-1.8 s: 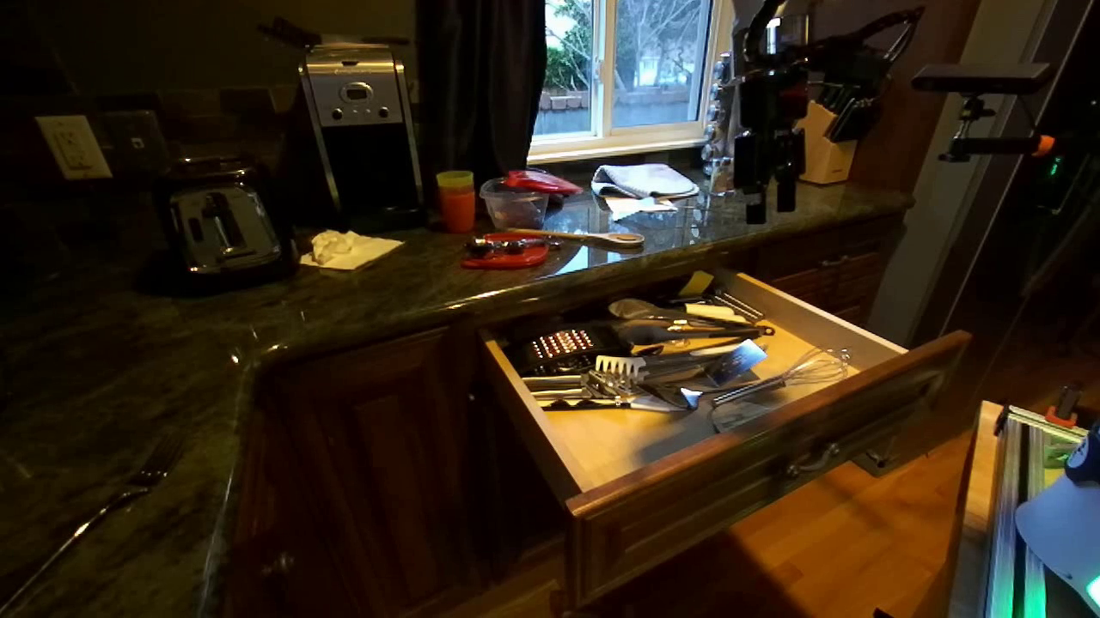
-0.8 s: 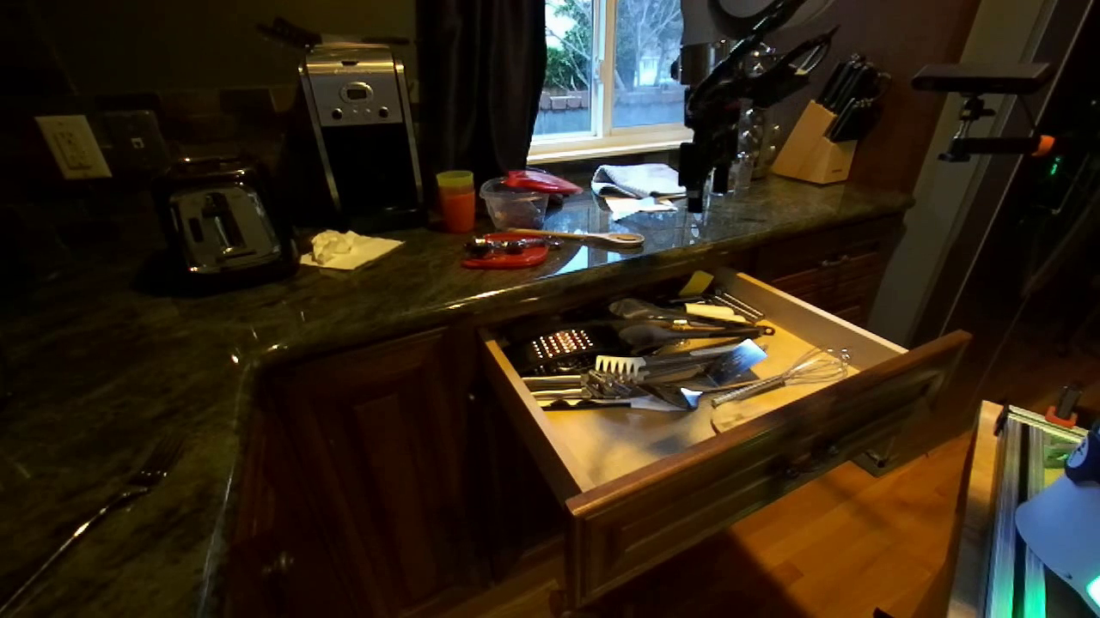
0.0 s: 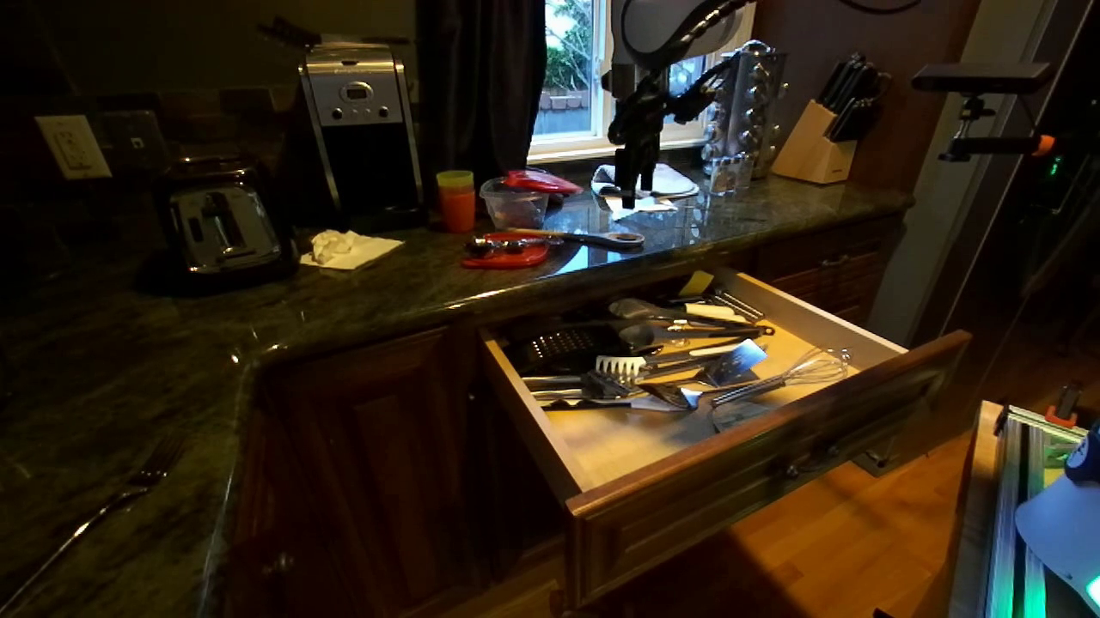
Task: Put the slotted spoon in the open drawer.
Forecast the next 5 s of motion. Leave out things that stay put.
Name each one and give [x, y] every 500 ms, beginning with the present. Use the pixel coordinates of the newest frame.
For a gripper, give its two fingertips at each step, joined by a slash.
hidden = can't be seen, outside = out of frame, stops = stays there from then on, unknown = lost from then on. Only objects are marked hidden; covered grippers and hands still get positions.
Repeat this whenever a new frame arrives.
wooden slotted spoon: [584, 237] [584, 237] [584, 237] [584, 237] [584, 237] [584, 237] [586, 237] [602, 238] [628, 228] [657, 220] [693, 219]
gripper: [645, 192]/[629, 209] [628, 202]/[615, 220] [620, 205]/[606, 221] [616, 205]/[603, 222] [605, 219]/[593, 236] [592, 231]/[585, 244] [587, 238]/[585, 241] [605, 240]/[604, 243] [633, 231]/[633, 233] [668, 221]/[670, 222] [710, 223]/[715, 221]

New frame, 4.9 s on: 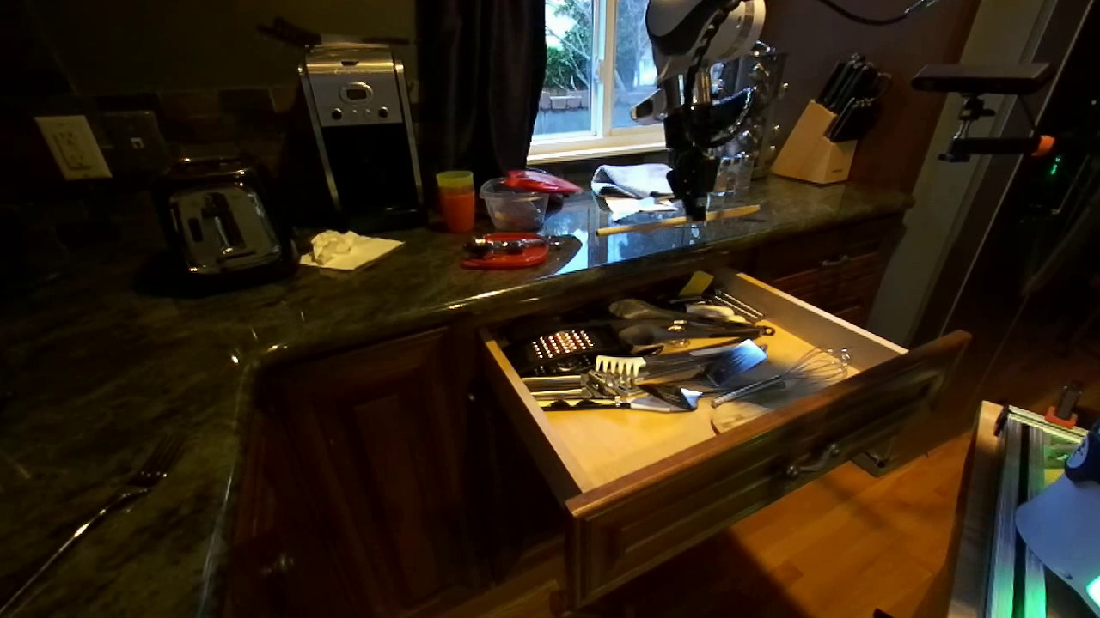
wooden slotted spoon: [682, 220] [721, 218] [718, 242] [712, 268] [706, 294] [688, 299] [670, 307] [659, 314] [655, 322] stops
gripper: [696, 223]/[701, 222] [738, 222]/[744, 220] [735, 225]/[741, 223] [725, 269]/[730, 269] [719, 295]/[723, 296] [696, 301]/[699, 304] [678, 307]/[681, 310] [670, 314]/[673, 318] [666, 320]/[670, 324] [666, 311]/[679, 327] [700, 291]/[731, 304]

